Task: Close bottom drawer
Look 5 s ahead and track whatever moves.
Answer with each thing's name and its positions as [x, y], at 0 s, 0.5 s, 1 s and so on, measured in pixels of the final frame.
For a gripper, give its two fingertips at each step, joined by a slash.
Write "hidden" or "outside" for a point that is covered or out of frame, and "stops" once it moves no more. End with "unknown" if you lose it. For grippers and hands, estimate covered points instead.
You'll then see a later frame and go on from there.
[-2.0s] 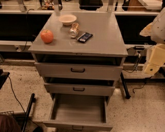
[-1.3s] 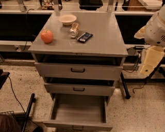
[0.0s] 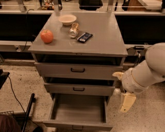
robot gripper with yellow fingers: [113, 75]/[121, 112] [107, 85]/[113, 119] [101, 95]/[106, 127] [97, 101]/[100, 131] [95, 102]/[96, 131] [91, 104]/[93, 131] [86, 108]/[89, 131] [86, 111]/[88, 131] [86, 113]/[88, 131] [87, 114]/[87, 131] [86, 116]/[86, 128]

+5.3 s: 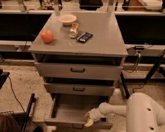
gray drawer with black handle: [79, 111] [79, 109] [79, 108] [79, 106] [79, 104] stops
robot gripper with yellow fingers: [85, 117]/[85, 126] [84, 114]/[84, 121] [84, 110]/[83, 119] [84, 103]/[83, 117] [86, 99]/[84, 119] [86, 108]/[86, 125] [86, 119]/[86, 128] [86, 126]/[86, 127] [85, 126]/[86, 127] [84, 125]/[84, 127] [82, 125]/[83, 126]

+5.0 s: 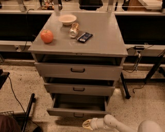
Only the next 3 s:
gray drawer with black handle: [79, 104] [79, 104] [80, 103] [80, 101] [80, 100] [80, 97] [80, 97]
robot gripper with yellow fingers: [82, 125]/[83, 126] [83, 121]/[83, 123] [83, 118]/[83, 119] [82, 114]/[82, 116] [82, 111]/[82, 113] [81, 109]/[82, 110] [81, 108]/[81, 109]

